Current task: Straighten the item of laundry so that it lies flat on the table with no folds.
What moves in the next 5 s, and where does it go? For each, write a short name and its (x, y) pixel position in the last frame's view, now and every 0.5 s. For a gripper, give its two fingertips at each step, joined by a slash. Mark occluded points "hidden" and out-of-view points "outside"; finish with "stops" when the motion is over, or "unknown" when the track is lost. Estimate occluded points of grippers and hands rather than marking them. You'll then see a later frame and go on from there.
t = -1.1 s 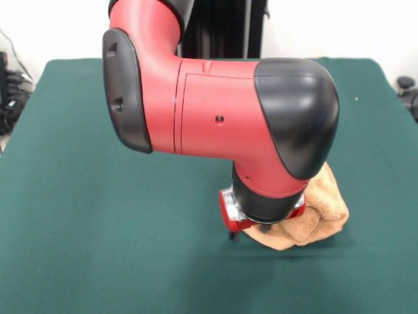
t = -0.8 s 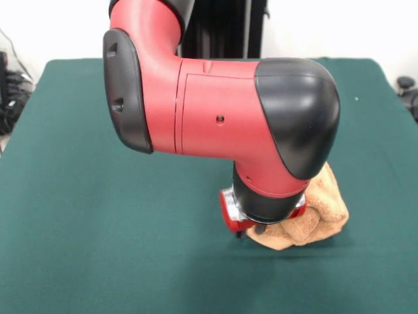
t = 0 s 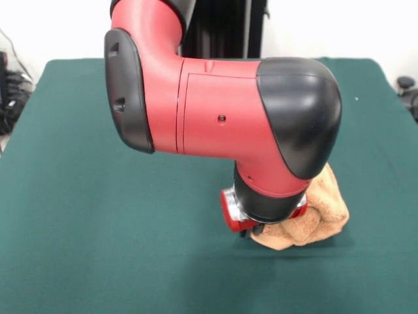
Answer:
orange towel: (302, 202) (280, 203) (208, 232) (135, 225) (95, 206) (97, 211) (85, 220) (49, 241) (34, 269) (33, 290) hidden
gripper: (253, 231)/(253, 231) (241, 225)/(241, 225) (170, 197)/(170, 197) (72, 132)/(72, 132) (2, 81)/(2, 81) (6, 88)/(6, 88) (1, 94)/(1, 94) outside outside outside outside

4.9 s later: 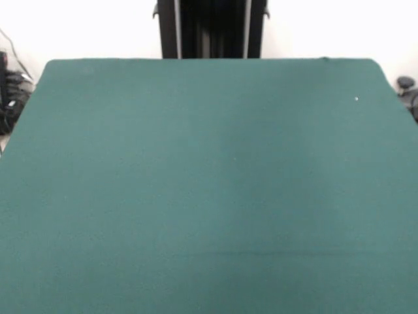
gripper: outside outside outside outside outside outside outside outside (65, 268)/(65, 268) (190, 128)/(190, 128) (265, 86)/(265, 86)

